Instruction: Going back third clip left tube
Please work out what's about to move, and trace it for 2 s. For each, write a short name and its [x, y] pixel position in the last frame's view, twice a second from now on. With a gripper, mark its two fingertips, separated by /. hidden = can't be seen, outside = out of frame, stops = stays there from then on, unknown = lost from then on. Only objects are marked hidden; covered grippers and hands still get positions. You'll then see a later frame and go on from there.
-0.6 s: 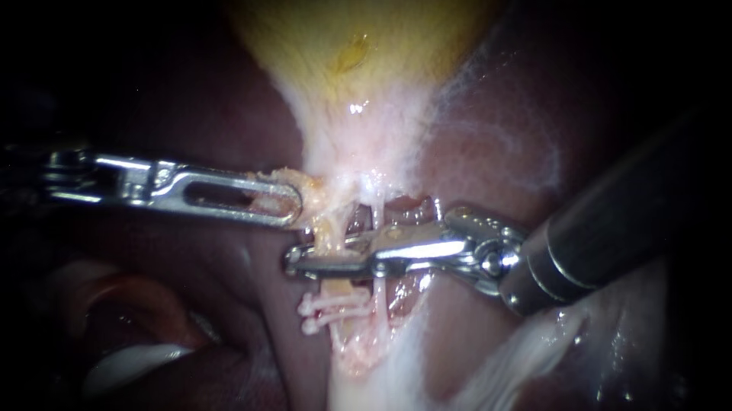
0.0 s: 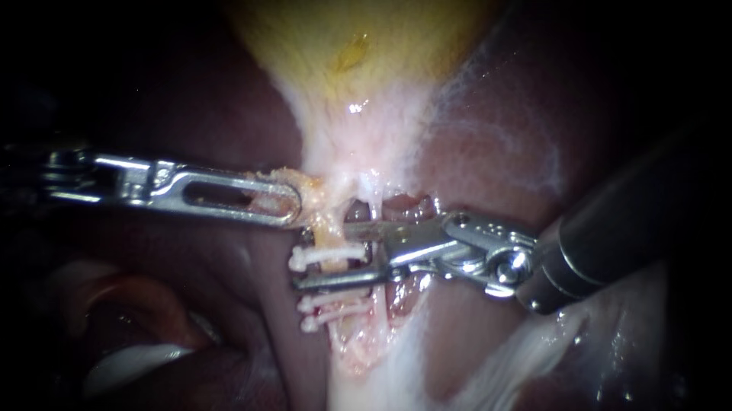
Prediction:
left gripper: [301, 205]/[297, 212] [299, 204]/[296, 211] [297, 203]/[295, 210] [305, 198]/[302, 205] [324, 188]/[321, 196]
right gripper: [297, 287]/[303, 233] [339, 284]/[344, 218] [414, 271]/[412, 202] [447, 268]/[445, 198] [447, 270]/[443, 200]

